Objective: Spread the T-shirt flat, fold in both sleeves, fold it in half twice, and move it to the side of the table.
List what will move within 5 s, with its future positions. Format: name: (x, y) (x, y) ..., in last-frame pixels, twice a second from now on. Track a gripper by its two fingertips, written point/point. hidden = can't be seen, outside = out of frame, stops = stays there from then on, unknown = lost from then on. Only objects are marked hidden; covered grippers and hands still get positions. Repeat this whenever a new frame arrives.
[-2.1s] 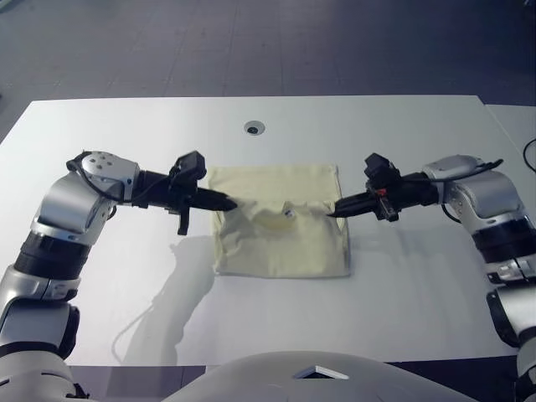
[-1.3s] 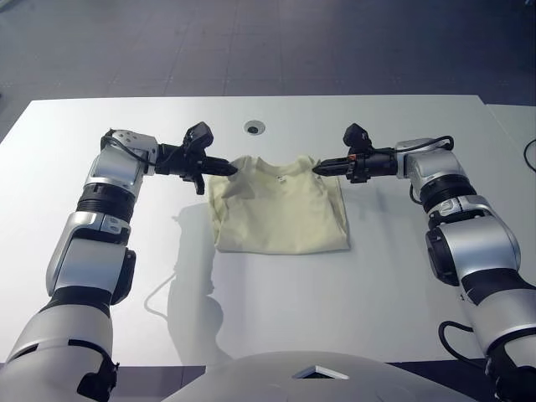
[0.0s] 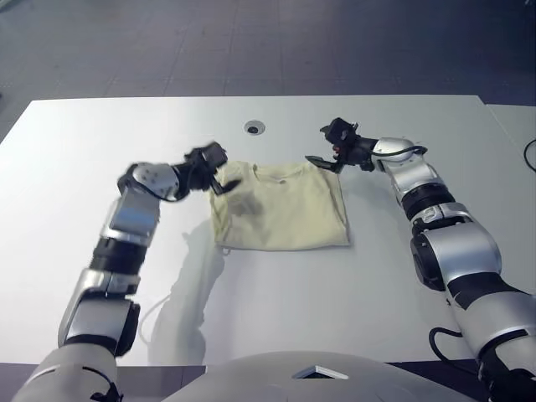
pale yellow T-shirt: (280, 207) (280, 205) (274, 214) (265, 219) (263, 220) (263, 220) (263, 220) (263, 220) (263, 220) (264, 218) (267, 226)
left gripper: (226, 159)/(242, 180) (236, 192)/(249, 234) (205, 178)/(214, 223) (216, 134)/(224, 179) (208, 113)/(225, 162) (213, 175)/(221, 229) (224, 257)/(218, 313) (226, 249)/(221, 280) (229, 261)/(228, 271) (230, 261)/(228, 269) (227, 270)/(226, 278)
right gripper: (320, 130)/(305, 157) (325, 138)/(310, 174) (319, 164)/(319, 203) (285, 169)/(283, 218) (316, 152)/(300, 202) (328, 200)/(318, 253) (332, 265)/(332, 322) (321, 256)/(326, 308) (299, 231)/(306, 270) (301, 231)/(306, 256) (309, 249)/(312, 265)

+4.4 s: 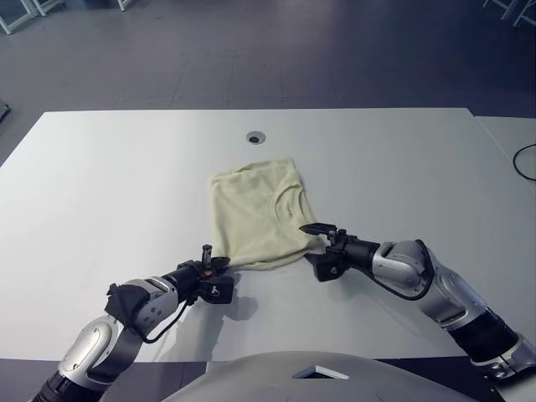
pale yellow T-shirt: (263, 217) (266, 225) (270, 232) (272, 266) (282, 267) (281, 263) (279, 260) stops
left gripper: (230, 259)/(229, 267) (228, 268)/(226, 277) (225, 278)/(224, 286) (225, 317)/(225, 328) (219, 287)/(221, 297) (223, 246)/(226, 257) (226, 206)/(233, 225) (237, 215)/(249, 249) (266, 265)/(275, 312) (266, 261)/(274, 308) (265, 257)/(274, 304)
right gripper: (299, 228)/(305, 255) (307, 246)/(311, 264) (315, 263)/(317, 273) (333, 288)/(333, 294) (337, 244)/(335, 253) (326, 215)/(322, 223) (312, 207)/(312, 222) (296, 233)/(300, 264) (293, 237)/(297, 274) (295, 215)/(293, 252) (296, 192)/(288, 229)

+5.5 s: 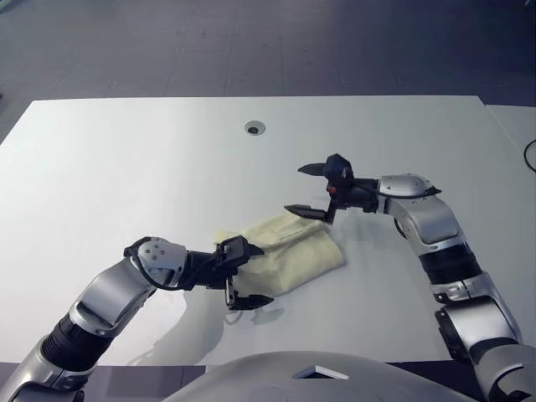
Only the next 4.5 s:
pale yellow T-shirt: (277, 258) (277, 257) (277, 255) (277, 254) (277, 254) (275, 254) (273, 252) (301, 231) (408, 184) (445, 188)
left gripper: (265, 253)/(274, 300) (265, 255)/(275, 301) (266, 263)/(275, 309) (263, 250)/(273, 296) (260, 237)/(270, 282) (245, 214)/(260, 255) (222, 173)/(245, 207) (188, 123)/(226, 150) (158, 120)/(212, 136) (128, 121)/(194, 122)
right gripper: (297, 170)/(284, 207) (288, 205)/(291, 250) (289, 166)/(282, 209) (280, 162)/(271, 209) (281, 187)/(275, 231) (276, 203)/(274, 247) (263, 218)/(268, 266) (300, 220)/(290, 256) (419, 164)/(375, 173) (463, 124)/(404, 123)

